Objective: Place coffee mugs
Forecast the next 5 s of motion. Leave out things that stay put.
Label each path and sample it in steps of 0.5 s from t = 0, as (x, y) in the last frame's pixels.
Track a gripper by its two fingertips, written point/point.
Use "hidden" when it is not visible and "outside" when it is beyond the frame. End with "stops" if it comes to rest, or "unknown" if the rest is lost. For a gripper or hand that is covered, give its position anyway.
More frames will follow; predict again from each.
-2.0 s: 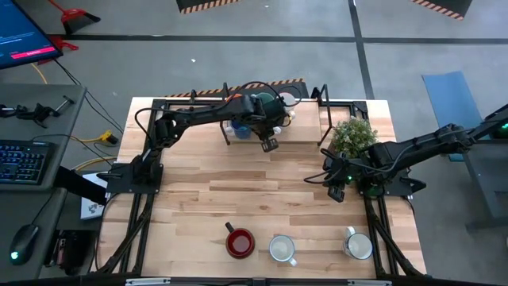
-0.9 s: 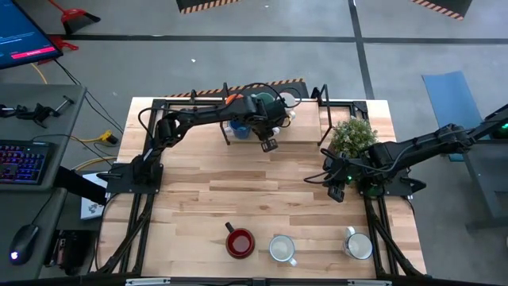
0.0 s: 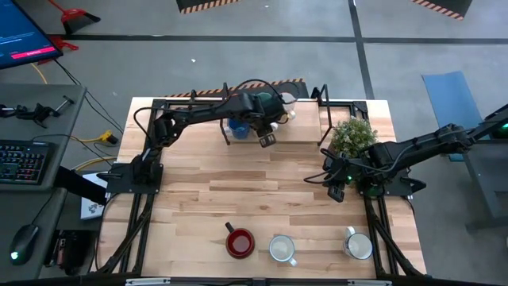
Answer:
robot's left gripper: (264, 124)/(266, 129) (259, 122)/(262, 128) (232, 162)/(234, 169) (202, 202)/(202, 210) (183, 215)/(184, 223) (181, 221)/(183, 228) (186, 217)/(188, 225) (178, 218)/(181, 226) (167, 229)/(169, 236) stops
robot's right gripper: (323, 185)/(324, 181) (324, 185)/(325, 181) (325, 188)/(326, 184) (315, 203)/(316, 199) (301, 235)/(301, 232) (283, 229)/(283, 223) (278, 235)/(278, 228) (263, 234)/(264, 222) (248, 236)/(249, 225) (242, 236)/(243, 225) (239, 238)/(239, 227)

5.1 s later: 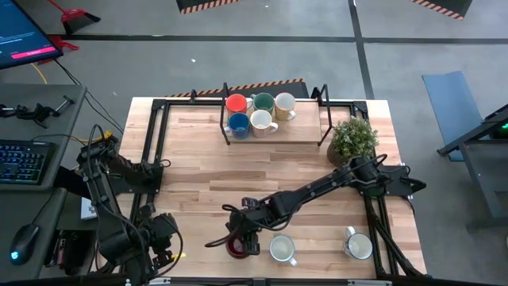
black mug with red interior: (240, 242) (240, 242) (239, 242) (237, 242) (241, 224) (264, 183) (281, 152) (293, 126) (304, 108) (311, 97) (311, 98)
robot's left gripper: (168, 228)/(171, 236) (168, 229)/(171, 236) (170, 228)/(173, 235) (170, 228)/(173, 235) (171, 228)/(173, 235) (175, 225)/(178, 232) (178, 222)/(182, 230) (181, 219)/(185, 226) (189, 211)/(193, 218) (193, 206)/(197, 213) (194, 206)/(198, 212)
robot's right gripper: (238, 238)/(238, 227) (236, 236)/(236, 226) (233, 233)/(234, 226) (235, 231)/(235, 230) (236, 212)/(236, 212) (271, 167)/(271, 167) (281, 141)/(281, 141) (298, 111)/(298, 111) (311, 94)/(311, 94) (317, 85)/(317, 85) (312, 87)/(312, 87)

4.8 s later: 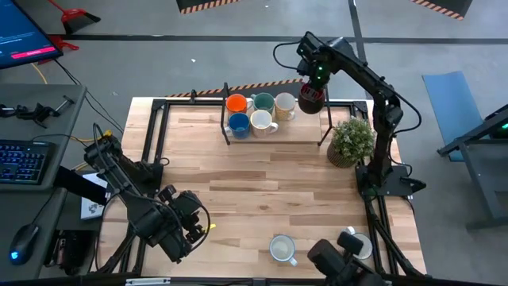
black mug with red interior: (311, 98) (311, 98) (309, 102) (308, 103) (309, 107) stops
robot's right gripper: (315, 87)/(315, 87) (314, 88)/(314, 88) (311, 92)/(311, 92) (311, 92)/(311, 92) (313, 99)/(313, 99) stops

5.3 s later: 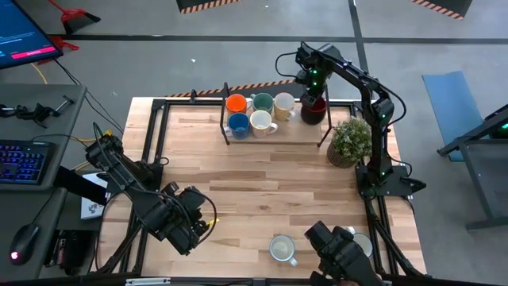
robot's left gripper: (195, 202)/(199, 208) (194, 202)/(199, 208) (194, 201)/(199, 208) (194, 201)/(199, 208) (194, 201)/(199, 208) (194, 201)/(199, 208) (196, 203)/(201, 210) (218, 207)/(221, 214) (220, 205)/(223, 212) (226, 199)/(229, 206) (263, 214)/(264, 222)
robot's right gripper: (312, 101)/(314, 97) (312, 102)/(315, 98) (310, 103)/(313, 99) (313, 100)/(316, 95) (314, 96)/(317, 92) (310, 108)/(314, 105) (314, 140)/(315, 134) (327, 158)/(329, 152) (353, 197)/(356, 191) (358, 225)/(361, 220) (362, 229)/(366, 225)

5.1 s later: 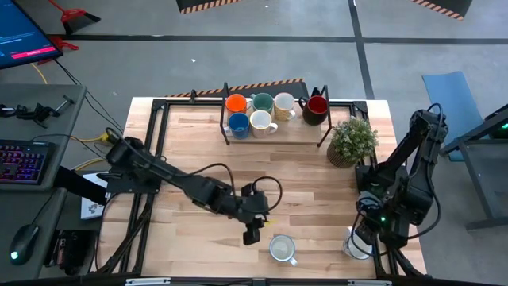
pale blue mug: (282, 249) (282, 249) (282, 249) (282, 249) (282, 249) (282, 249) (281, 249) (284, 233) (287, 201) (286, 176) (286, 168)
robot's left gripper: (269, 216)/(270, 223) (289, 225)/(290, 234) (289, 230)/(291, 238) (285, 233)/(286, 241) (283, 234)/(285, 241) (281, 235)/(282, 243) (281, 235)/(281, 241) (286, 224)/(286, 224) (284, 188)/(284, 188) (283, 163)/(283, 163) (282, 159)/(283, 161)
robot's right gripper: (362, 229)/(366, 224) (363, 221)/(367, 216) (361, 219)/(363, 213) (360, 219)/(362, 212) (360, 219)/(362, 212) (360, 219)/(362, 212) (360, 219)/(362, 212) (357, 218)/(359, 211) (354, 219)/(356, 213) stops

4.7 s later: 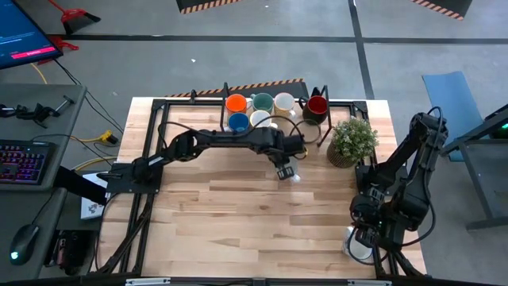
white mug with dark rim: (357, 245) (357, 245) (357, 245) (357, 245) (357, 245) (357, 245) (347, 241) (331, 227) (322, 210) (313, 193) (308, 183)
robot's left gripper: (283, 160)/(283, 160) (282, 158)/(283, 162) (280, 154)/(283, 160) (270, 183)/(272, 190) (247, 210)/(249, 217) (239, 227)/(241, 235) (232, 239)/(235, 246) (229, 243)/(232, 251) (231, 241)/(234, 249) stops
robot's right gripper: (353, 223)/(355, 217) (353, 223)/(355, 216) (354, 224)/(356, 217) (359, 236)/(361, 229) (358, 241)/(361, 230) (355, 243)/(358, 234) (351, 238)/(351, 238) (328, 219)/(328, 219) (312, 190)/(312, 190) (311, 179)/(312, 178) (312, 182)/(315, 177)

